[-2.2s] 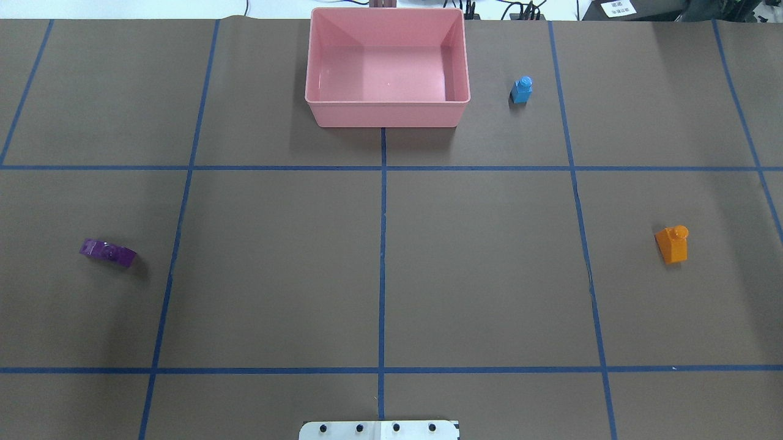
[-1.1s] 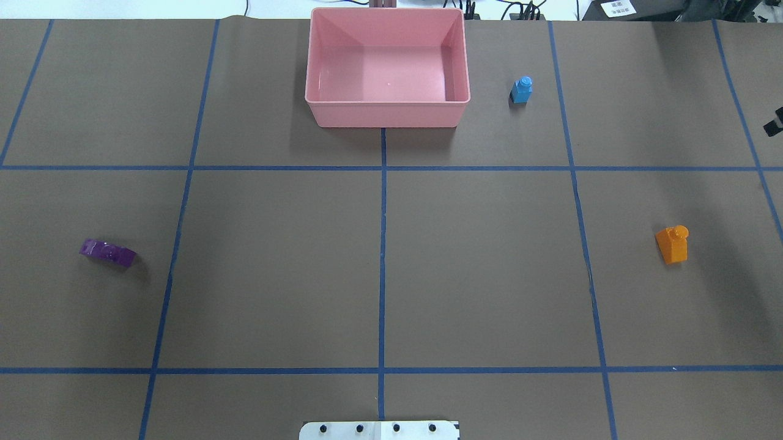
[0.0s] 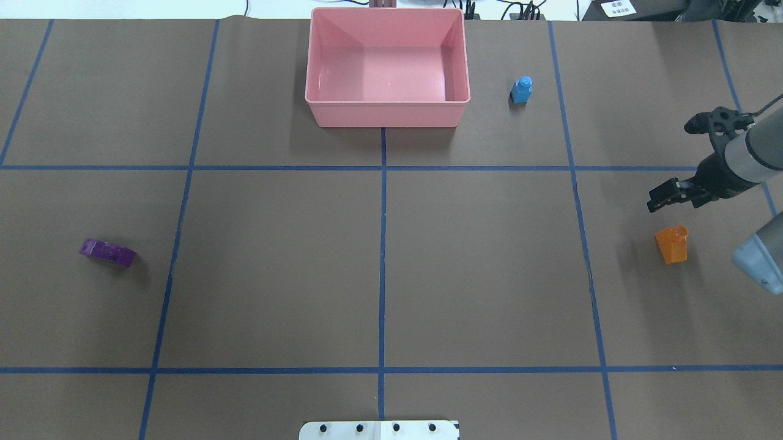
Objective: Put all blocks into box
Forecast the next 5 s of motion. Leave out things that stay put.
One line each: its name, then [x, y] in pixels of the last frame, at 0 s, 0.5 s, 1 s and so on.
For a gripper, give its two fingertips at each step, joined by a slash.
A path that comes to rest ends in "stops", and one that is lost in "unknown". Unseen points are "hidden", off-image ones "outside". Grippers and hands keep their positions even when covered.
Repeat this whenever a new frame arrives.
orange block: [673, 243] [679, 237] [685, 232] [684, 204] [658, 146] [598, 80] [531, 24] [471, 1] [441, 10] [421, 24] [400, 45]
robot's left gripper: outside outside outside outside outside/[14, 144] outside/[40, 156] [54, 219]/[96, 189] [71, 243]/[111, 212] [76, 265]/[117, 233] stops
robot's right gripper: [649, 207]/[690, 203] [651, 244]/[692, 238] [663, 240]/[681, 238] [690, 206]/[706, 205] [648, 142]/[667, 141] [587, 75]/[607, 77] [523, 14]/[544, 17] outside [428, 4]/[445, 5] [412, 18]/[428, 17] [393, 6]/[429, 5]

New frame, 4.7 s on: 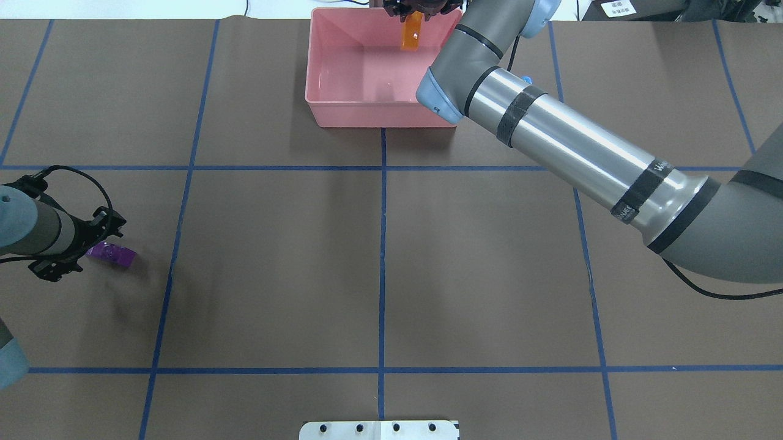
orange block: [412, 31] [389, 59] [379, 70] stops
purple block: [108, 253] [108, 253] [117, 238] [132, 212] [152, 182] [216, 107] [297, 53] [325, 26] [328, 21] [339, 21] [351, 30]
small blue block: [521, 90] [521, 90] [521, 90] [521, 90] [521, 90] [521, 90] [521, 90] [521, 90] [521, 90] [529, 83] [549, 44]
robot's left gripper: [80, 266]/[118, 235] [85, 265]/[120, 236] [106, 258]/[122, 244] [111, 258]/[127, 245] [142, 186]/[159, 173] [205, 112]/[224, 99] [287, 56]/[303, 44] [310, 29]/[326, 18] [313, 23]/[328, 12] [324, 22]/[339, 11] [336, 30]/[351, 20]
robot's right gripper: [405, 17]/[424, 16] outside outside outside [509, 53]/[550, 43] [511, 80]/[550, 70] [518, 89]/[557, 79] [511, 91]/[549, 81] [501, 97]/[537, 87] [518, 92]/[533, 88] [540, 47]/[555, 44]

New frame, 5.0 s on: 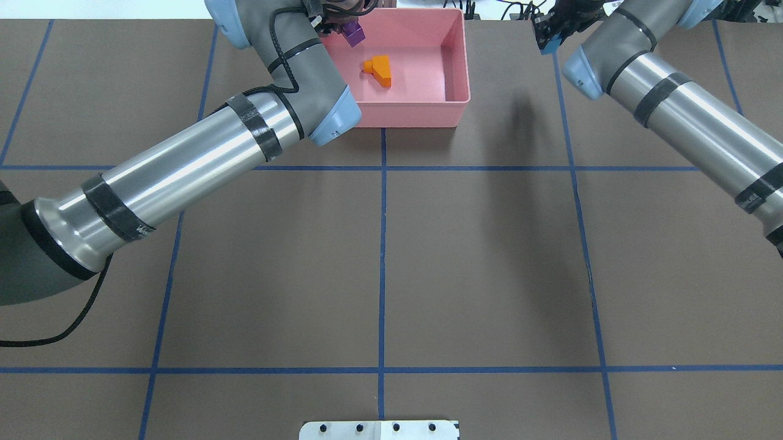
purple block: [351, 31] [354, 77] stops
small blue block: [551, 42] [530, 4] hidden [449, 22] [418, 51] [409, 88] stops
robot's left gripper: [337, 31]/[351, 21] [342, 51]/[366, 35] [314, 42]/[357, 22] [239, 52]/[289, 43] [127, 110]/[184, 111] [27, 181]/[89, 185] outside/[10, 254] outside outside outside outside
robot's right gripper: [540, 44]/[555, 41] outside outside [441, 24]/[458, 22] [410, 49]/[426, 48] [389, 42]/[427, 43] [395, 32]/[441, 37] [450, 59]/[500, 66] [543, 114]/[596, 113] [611, 157]/[663, 150] [646, 177]/[698, 167]

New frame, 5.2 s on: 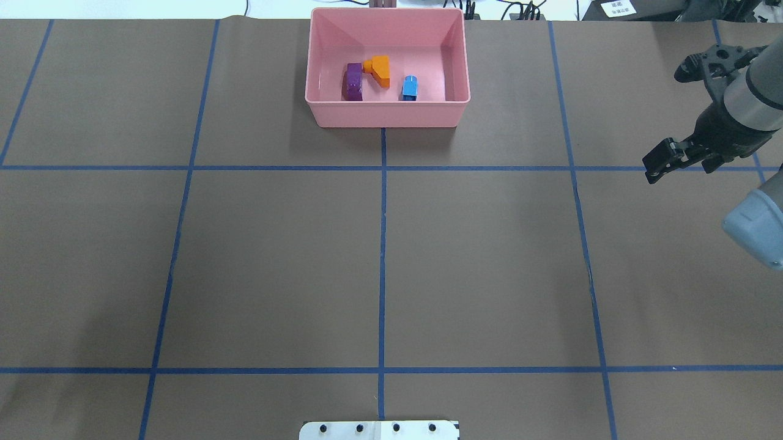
long blue block: hidden hidden hidden hidden hidden hidden hidden hidden hidden [162, 387] [192, 296]
robot's left gripper: outside outside outside outside outside outside outside outside outside [160, 382]/[170, 378] [183, 284]/[193, 277]
robot's right gripper: [649, 180]/[701, 170] [654, 185]/[707, 175] [654, 186]/[707, 176] [665, 194]/[718, 183] [729, 222]/[779, 204] outside outside outside outside outside outside

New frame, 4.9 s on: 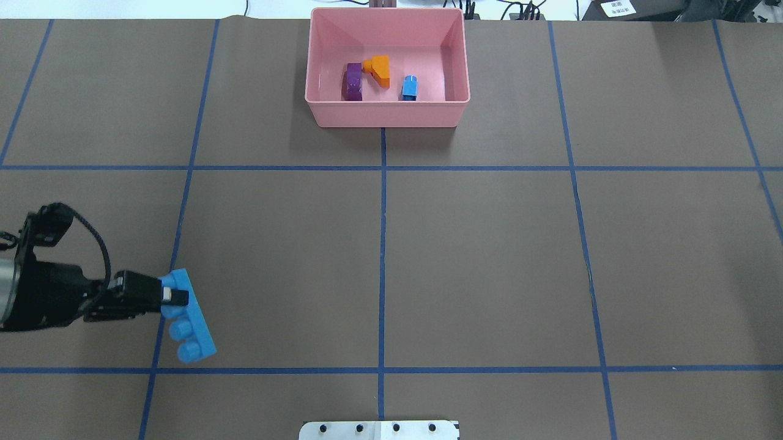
orange block: [379, 70] [379, 70] [379, 70] [379, 70] [379, 70] [379, 70] [379, 70] [379, 70] [381, 62] [383, 51] [383, 50]
long blue block: [187, 317] [216, 234] [244, 172] [252, 143] [261, 135] [310, 87] [369, 49] [383, 42] [380, 55] [376, 84] [377, 82]
robot's left gripper: [179, 308]/[189, 302] [198, 230]/[208, 221] [230, 158]/[242, 147] [235, 138]/[246, 127] [244, 130]/[255, 119] [292, 77]/[303, 64] [351, 40]/[363, 28] [361, 35]/[372, 23] [358, 28]/[368, 14] [349, 45]/[377, 10] [349, 47]/[378, 11]

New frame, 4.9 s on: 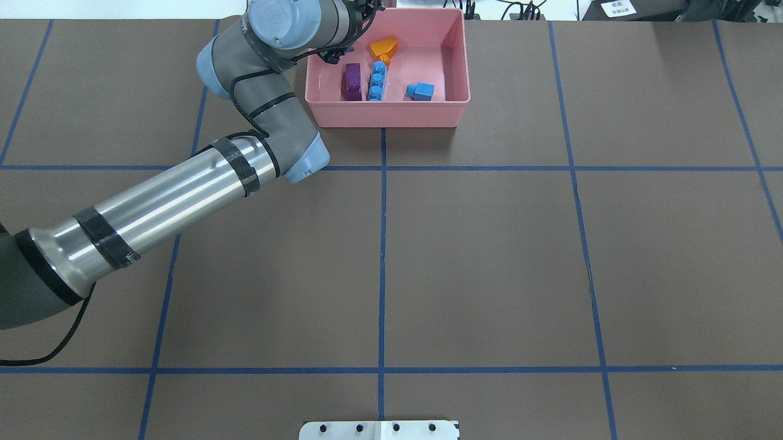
green block: hidden hidden hidden hidden [661, 43] [523, 29] [453, 36] [426, 53] [399, 70] [389, 76] [389, 76]
robot's left gripper: [350, 47]/[378, 10] [349, 48]/[377, 11] [349, 45]/[377, 9] [322, 20]/outside outside [107, 7]/[160, 8] [48, 50]/[104, 56] [36, 73]/[91, 82] [3, 83]/[57, 95] outside outside
robot's right gripper: outside outside outside outside [694, 37]/[709, 42] [505, 23]/[522, 27] [413, 16]/[430, 18] [401, 37]/[421, 38] [414, 30]/[459, 31] [529, 43]/[575, 33] [684, 80]/[725, 68]

